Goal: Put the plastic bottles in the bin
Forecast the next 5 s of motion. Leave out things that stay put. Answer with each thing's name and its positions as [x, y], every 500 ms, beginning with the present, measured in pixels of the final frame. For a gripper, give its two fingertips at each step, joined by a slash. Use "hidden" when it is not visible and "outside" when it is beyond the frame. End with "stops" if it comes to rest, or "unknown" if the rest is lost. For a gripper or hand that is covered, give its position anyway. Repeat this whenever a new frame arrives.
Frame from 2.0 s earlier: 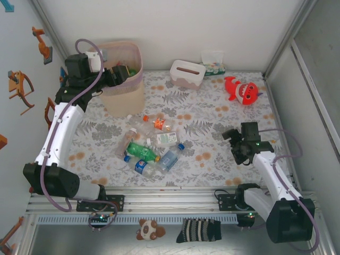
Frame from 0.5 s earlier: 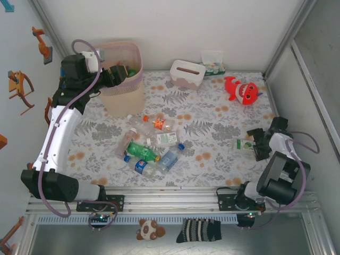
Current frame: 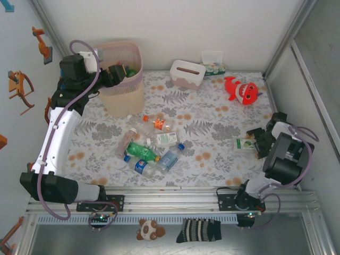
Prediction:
clear bottle with green label: [249, 145] [248, 147] [250, 130] [232, 107] [215, 100] [196, 108] [191, 110] [192, 109] [190, 109] stops
robot's left gripper: [111, 71]/[124, 70] [110, 73]/[123, 71] [113, 72]/[125, 72] [136, 71]/[145, 77] [166, 85]/[168, 100] [183, 96]/[179, 117] [186, 101]/[181, 122] [187, 105]/[181, 128] [188, 107]/[181, 129] [188, 108]/[183, 125] [188, 109]/[184, 124]
robot's right gripper: [249, 138]/[255, 154] [250, 141]/[255, 152] [252, 121]/[258, 132] [231, 97]/[239, 102] [208, 95]/[215, 88] [190, 111]/[193, 95] [187, 114]/[190, 97] [187, 112]/[191, 95] [186, 117]/[188, 98] [184, 114]/[188, 95] [185, 117]/[190, 95]

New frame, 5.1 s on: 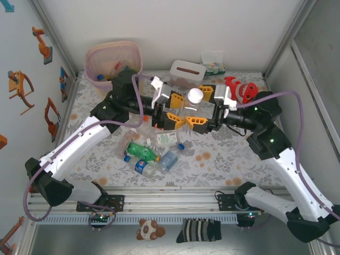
clear bottle with green label: [189, 109] [165, 85] [129, 62] [111, 53] [114, 62] [118, 73] [116, 77] [115, 80] hidden hidden [115, 80]
robot's left gripper: [187, 107]/[184, 122] [164, 84]/[170, 98] [122, 61]/[135, 67] [102, 58]/[115, 58] [110, 70]/[121, 69] [114, 80]/[126, 79] [111, 74]/[124, 73] [116, 73]/[121, 73] [116, 78]/[120, 78] [113, 65]/[118, 64] [117, 95]/[123, 96]
robot's right gripper: [186, 117]/[192, 94] [190, 118]/[198, 95] [188, 117]/[196, 94] [187, 115]/[196, 94] [187, 113]/[196, 92] [186, 112]/[194, 92] [187, 113]/[196, 92] [193, 114]/[202, 93] [194, 111]/[204, 92] [186, 106]/[197, 91] [183, 114]/[193, 100]

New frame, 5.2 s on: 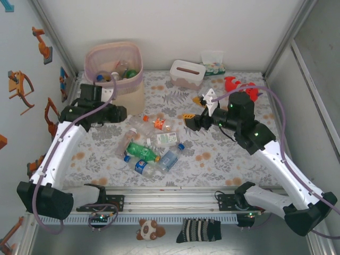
clear bottle with purple label: [125, 143] [125, 143] [125, 143] [125, 141] [122, 135] [120, 124] [117, 93] [118, 62] [125, 51] [128, 59] [131, 70]
robot's left gripper: [117, 113]/[125, 113] [122, 128]/[133, 130] [124, 134]/[135, 136] [124, 137]/[133, 140] [123, 136]/[130, 139] [118, 120]/[125, 122] [113, 91]/[120, 92] [114, 57]/[121, 57] [121, 47]/[126, 46] [128, 61]/[133, 60] [130, 75]/[135, 73]
robot's right gripper: [183, 115]/[193, 102] [182, 115]/[191, 102] [180, 115]/[190, 103] [180, 115]/[190, 103] [181, 115]/[190, 103] [180, 115]/[190, 102] [178, 109]/[188, 96] [174, 105]/[184, 92] [175, 105]/[185, 91] [177, 109]/[187, 96] [179, 109]/[189, 96]

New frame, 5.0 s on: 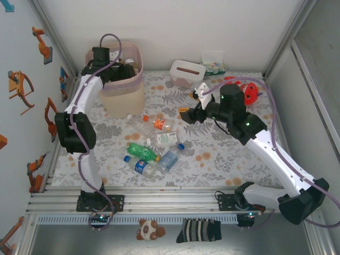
robot's left gripper: [130, 75]/[135, 73] [128, 75]/[136, 72] [120, 69]/[129, 66] [121, 71]/[130, 69] [130, 94]/[139, 95] [126, 131]/[137, 127] [121, 156]/[131, 148] [125, 168]/[135, 158] [127, 173]/[135, 163] [128, 173]/[134, 164] [128, 161]/[134, 154]
robot's right gripper: [179, 109]/[189, 96] [180, 109]/[190, 96] [181, 111]/[191, 99] [181, 116]/[191, 104] [180, 123]/[190, 112] [178, 128]/[187, 118] [178, 130]/[187, 120] stops

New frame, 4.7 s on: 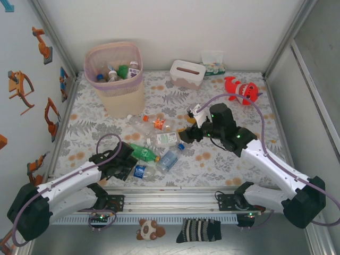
Pepsi bottle with blue label: [139, 171] [139, 156] [132, 130] [125, 104] [116, 77] [104, 62] [108, 66] [104, 76] [105, 78] stops
robot's left gripper: [128, 171]/[134, 162] [127, 153]/[134, 147] [125, 126]/[133, 124] [117, 91]/[127, 92] [104, 61]/[115, 62] [94, 39]/[106, 41] [98, 49]/[108, 51] [97, 70]/[106, 71] [99, 75]/[108, 76] [101, 75]/[115, 75] [99, 68]/[114, 68]
robot's right gripper: [178, 131]/[187, 121] [177, 129]/[186, 119] [176, 125]/[185, 115] [174, 121]/[183, 110] [175, 118]/[184, 107] [175, 118]/[184, 107] [175, 118]/[185, 107] [175, 118]/[185, 107] [176, 118]/[185, 107] stops

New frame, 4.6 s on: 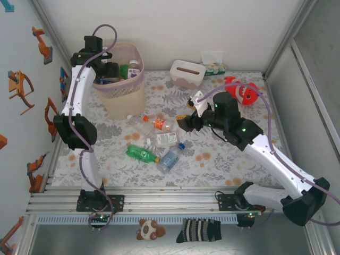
green bottle with yellow cap: [142, 154] [142, 154] [142, 154] [142, 154] [142, 154] [142, 154] [142, 154] [141, 153] [137, 146] [134, 127] [135, 112]
robot's left gripper: [101, 73]/[115, 73] [99, 69]/[114, 68] [109, 71]/[125, 73] [131, 110]/[144, 111] [123, 134]/[134, 127] [128, 156]/[137, 144] [136, 158]/[143, 146] [136, 158]/[141, 148] [130, 148]/[136, 140] [125, 124]/[134, 122] [132, 106]/[140, 113]

